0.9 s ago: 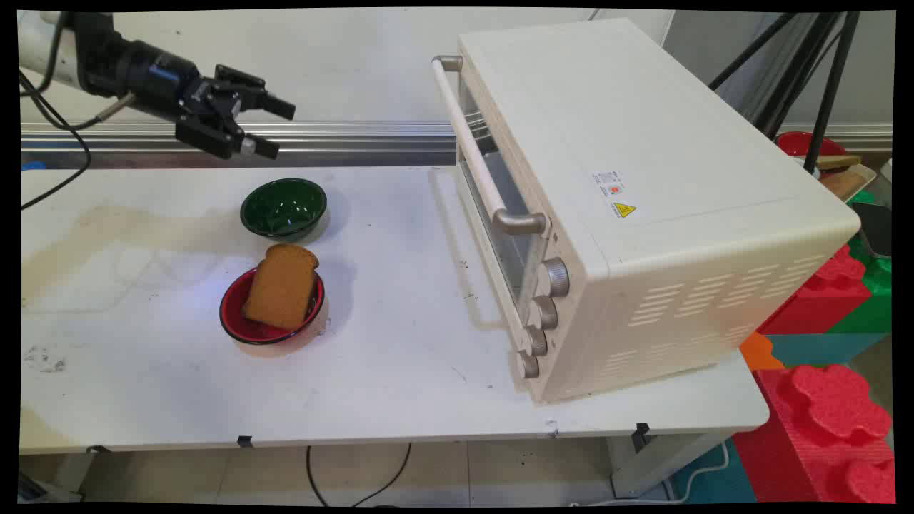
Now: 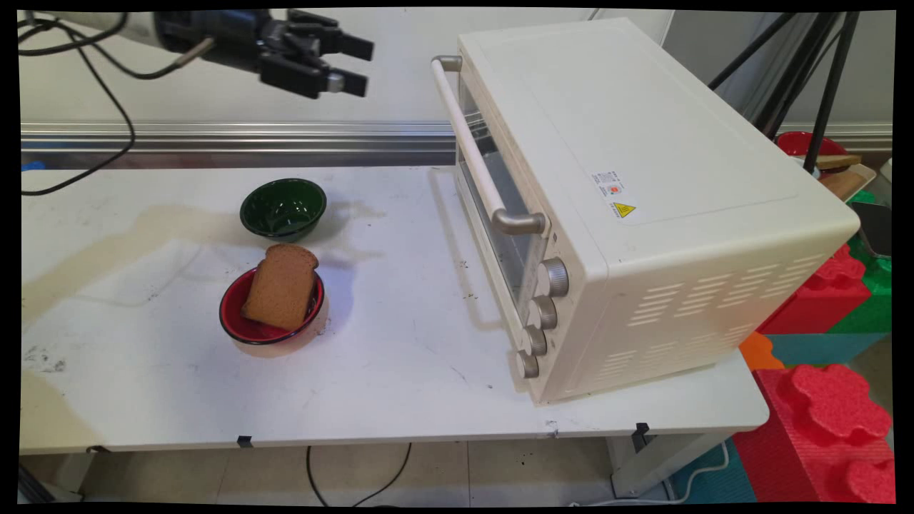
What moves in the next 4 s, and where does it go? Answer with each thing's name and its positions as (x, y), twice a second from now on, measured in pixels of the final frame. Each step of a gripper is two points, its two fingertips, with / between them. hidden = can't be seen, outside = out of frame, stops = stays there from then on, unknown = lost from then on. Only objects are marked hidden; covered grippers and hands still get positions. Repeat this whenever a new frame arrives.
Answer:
toaster oven glass door with handle: (493, 194) (493, 194) (493, 194) (493, 194) (492, 194) (484, 196) (467, 204) (444, 216) (426, 226)
black robot gripper: (373, 51)/(366, 87) (429, 60)/(432, 94) (462, 77)/(466, 95) (470, 98)/(483, 102) (476, 117)/(487, 114) (464, 126)/(473, 123) (432, 145)/(442, 142) (397, 173)/(406, 170) (373, 196)/(381, 193)

